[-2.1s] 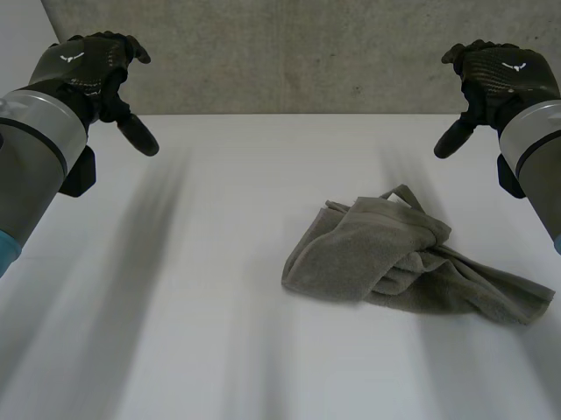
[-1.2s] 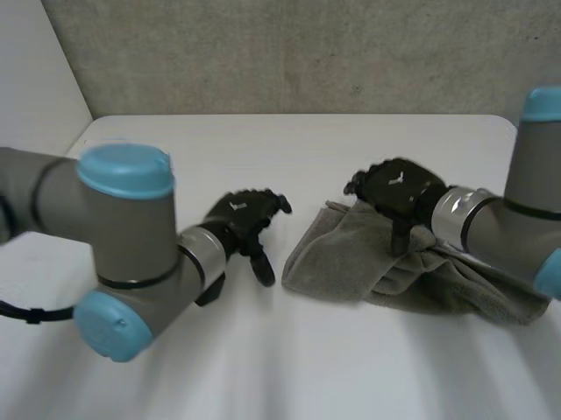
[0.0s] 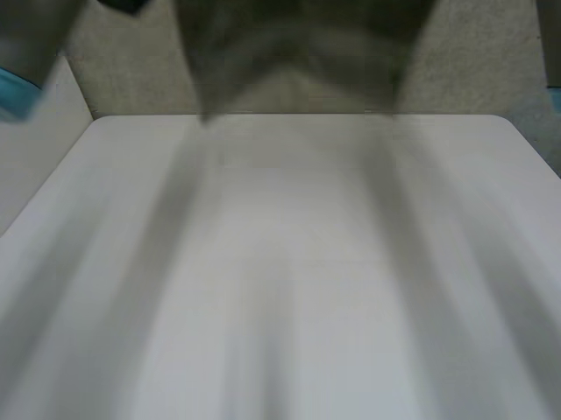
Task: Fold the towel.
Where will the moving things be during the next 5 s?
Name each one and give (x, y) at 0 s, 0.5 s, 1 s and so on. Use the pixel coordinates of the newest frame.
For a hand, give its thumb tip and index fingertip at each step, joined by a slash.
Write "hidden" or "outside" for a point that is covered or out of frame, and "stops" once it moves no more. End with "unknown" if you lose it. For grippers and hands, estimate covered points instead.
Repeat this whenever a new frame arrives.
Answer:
grey towel: (296, 31) (302, 156) (282, 230) (285, 238) (286, 233) (319, 232) (330, 232) (336, 236) (298, 130) (293, 144) (309, 206)
left robot hand: outside (246, 199)/(257, 174) (244, 260)/(257, 212) (212, 263)/(229, 215) (180, 285)/(212, 235) (194, 274)/(222, 228) (208, 258)/(227, 229) (207, 231)/(220, 216) outside (212, 229)/(218, 205) (202, 227)/(208, 206)
right robot hand: outside (358, 188)/(329, 145) (371, 268)/(323, 207) (363, 270)/(319, 209) (337, 271)/(310, 227) (372, 248)/(352, 215) (390, 247)/(368, 213) (397, 256)/(368, 222) outside (366, 245)/(340, 181) (388, 241)/(358, 178)

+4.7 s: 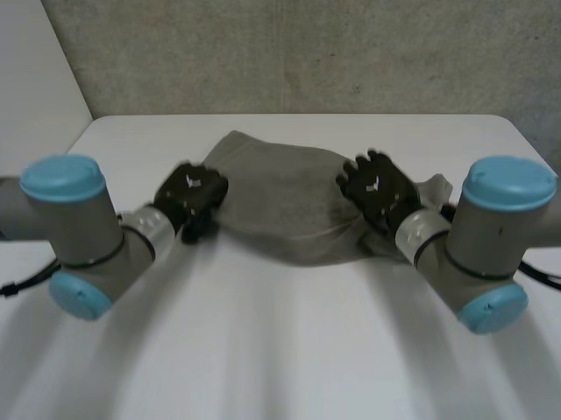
grey towel: (309, 201) (309, 209) (308, 215) (307, 217) (308, 220) (311, 229) (312, 229) (312, 229) (311, 227) (323, 211) (344, 186)
left robot hand: (212, 229)/(218, 205) (195, 226)/(201, 207) (184, 226)/(191, 211) (182, 230)/(190, 215) (183, 232)/(190, 217) (187, 242)/(195, 226) (188, 246)/(198, 229) (186, 245)/(195, 229) (187, 249)/(196, 229) (176, 220)/(183, 196) (156, 168)/(158, 140)
right robot hand: (366, 245)/(340, 181) (402, 238)/(371, 176) (419, 235)/(391, 184) (410, 234)/(395, 206) (417, 246)/(405, 229) (443, 295)/(411, 241) (433, 285)/(399, 220) (431, 271)/(405, 231) (439, 270)/(416, 240) (463, 229)/(443, 197) (500, 159)/(485, 128)

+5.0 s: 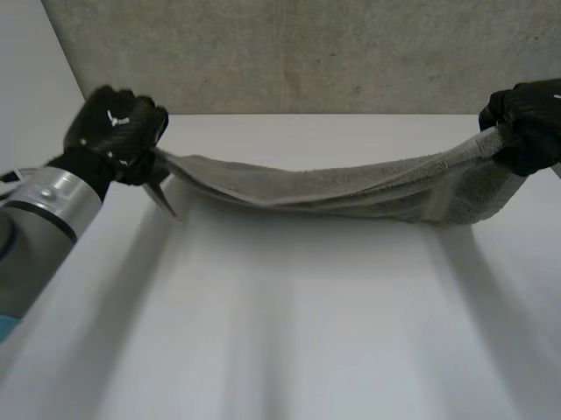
grey towel: (344, 186) (314, 230) (294, 45) (305, 188) (303, 180) (301, 172) (299, 175) (296, 215) (296, 216) stops
left robot hand: (156, 168)/(158, 140) (175, 182)/(181, 163) (181, 68)/(187, 48) (184, 219)/(194, 194) (162, 187)/(172, 160) (139, 156)/(151, 125) (124, 142)/(137, 110) (140, 187)/(154, 161) (158, 186)/(173, 161) (140, 170)/(163, 115) (135, 212)/(162, 147)
right robot hand: (500, 159)/(485, 128) (428, 184)/(410, 161) (425, 101)/(415, 61) (445, 208)/(431, 180) (460, 186)/(446, 156) (475, 163)/(461, 131) (484, 153)/(469, 121) (464, 192)/(444, 167) (441, 201)/(423, 175) (446, 168)/(433, 104) (445, 213)/(427, 143)

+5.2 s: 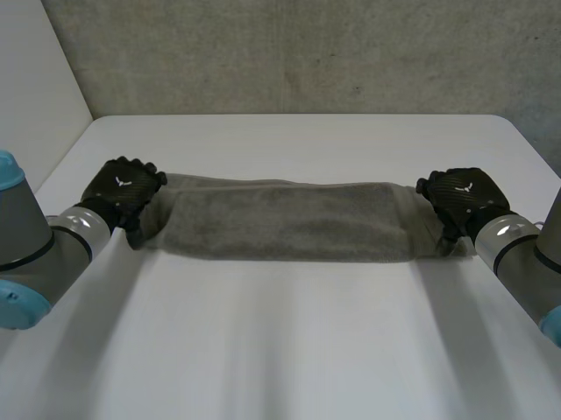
grey towel: (298, 220) (296, 220) (293, 219) (291, 219) (344, 224) (356, 230) (312, 233) (310, 234) (307, 234) (299, 236) (296, 238)
left robot hand: (136, 244)/(164, 181) (138, 217)/(159, 156) (124, 210)/(145, 152) (113, 211)/(136, 146) (103, 212)/(125, 143) (106, 215)/(127, 143) (165, 210)/(192, 132) (248, 217)/(278, 138) (259, 256)/(286, 189) (220, 252)/(241, 183) (191, 231)/(206, 156)
right robot hand: (443, 252)/(420, 188) (448, 276)/(427, 220) (447, 270)/(427, 215) (444, 263)/(428, 216) (510, 220)/(500, 179) (441, 214)/(427, 174) (307, 241)/(280, 188) (380, 246)/(352, 174) (387, 287)/(361, 216) (387, 289)/(367, 229) (392, 281)/(375, 236)

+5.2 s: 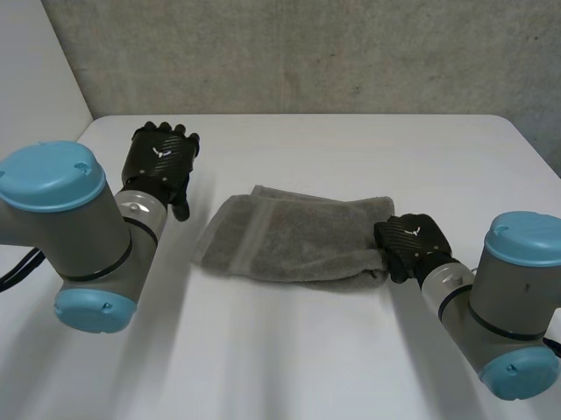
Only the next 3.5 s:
grey towel: (296, 240) (285, 240) (274, 240) (266, 244) (265, 247) (266, 249) (256, 247) (249, 246)
left robot hand: (182, 217)/(195, 140) (180, 210)/(190, 130) (178, 203)/(185, 121) (177, 196)/(184, 114) (189, 204)/(198, 122) (258, 234)/(281, 155) (236, 269)/(252, 199) (201, 209)/(212, 130)
right robot hand: (394, 276)/(379, 238) (333, 269)/(313, 230) (273, 262)/(247, 221) (246, 250)/(222, 211) (262, 260)/(239, 214) (347, 250)/(340, 175) (305, 273)/(302, 205) (324, 224)/(319, 144)

